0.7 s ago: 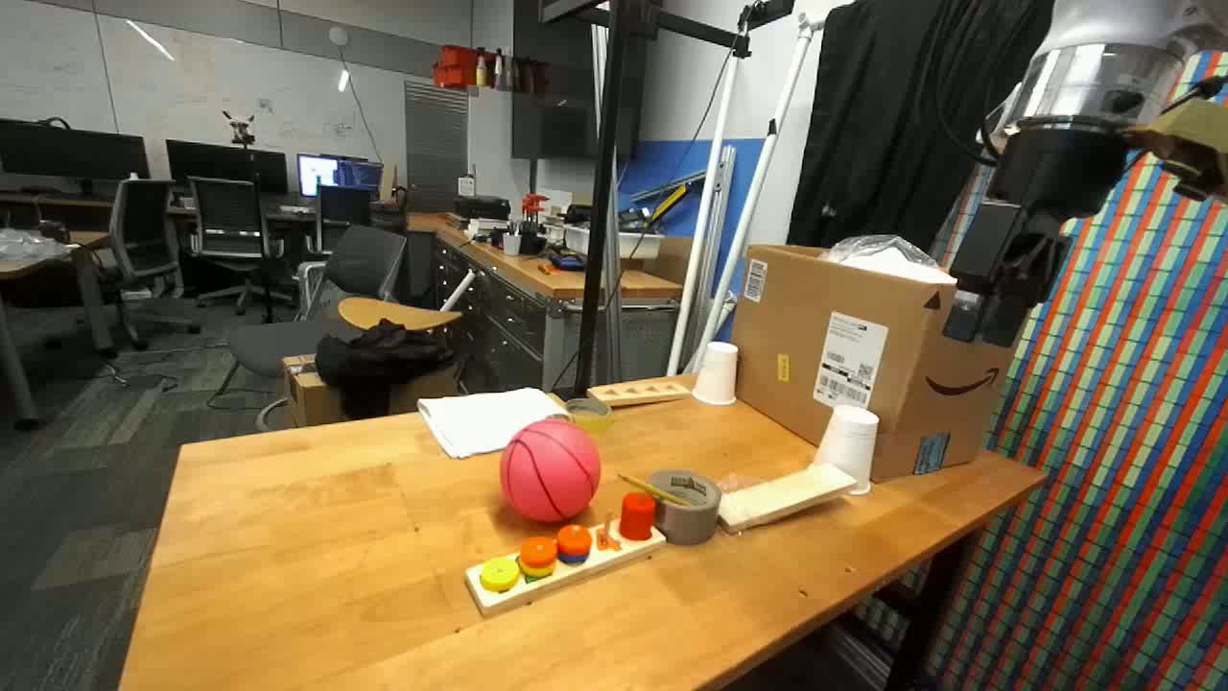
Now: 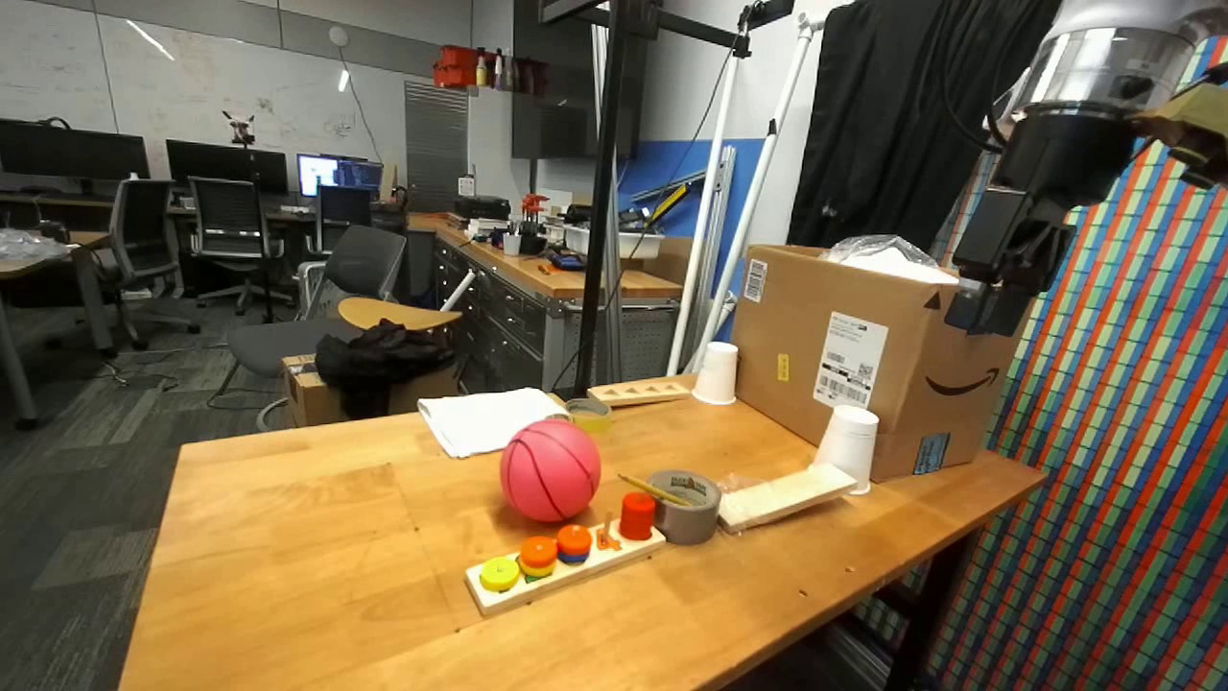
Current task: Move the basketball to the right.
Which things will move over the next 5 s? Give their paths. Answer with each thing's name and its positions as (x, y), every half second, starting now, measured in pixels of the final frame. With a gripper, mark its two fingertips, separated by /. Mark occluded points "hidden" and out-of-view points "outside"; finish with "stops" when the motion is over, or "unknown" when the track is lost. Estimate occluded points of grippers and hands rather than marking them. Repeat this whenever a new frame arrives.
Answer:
pink basketball: (551, 470) (551, 470) (551, 470) (551, 470) (551, 470) (551, 470) (551, 470) (551, 470) (551, 470) (554, 470) (578, 462)
gripper: (997, 332)/(961, 328) (914, 334)/(880, 342) (773, 316)/(733, 332) (623, 300)/(568, 321) (514, 349)/(446, 377) (478, 410)/(406, 436) (454, 451)/(373, 443) (455, 447)/(386, 413) (478, 451)/(414, 419) (508, 457)/(449, 437) (577, 432)/(527, 425)

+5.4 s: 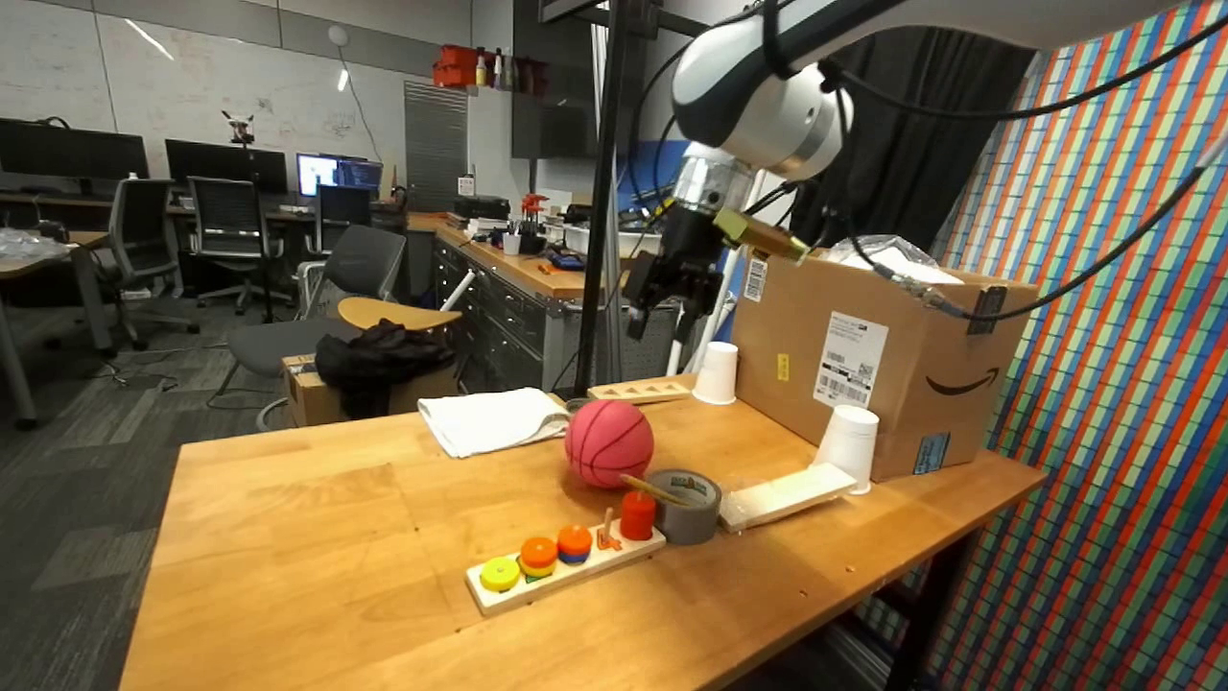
pink basketball: (608, 443) (573, 442) (537, 441) (488, 448) (505, 436) (550, 430) (559, 432) (566, 434) (576, 433) (612, 429) (697, 422)
gripper: (680, 344)/(637, 341) (709, 287)/(665, 284) (587, 319)/(532, 327) (496, 378)/(428, 400) (421, 405)/(344, 435) (424, 371)/(353, 402) (451, 396)/(388, 426) (496, 436)/(440, 466) (529, 435)/(475, 460) (641, 403)/(594, 425) (746, 358)/(700, 384)

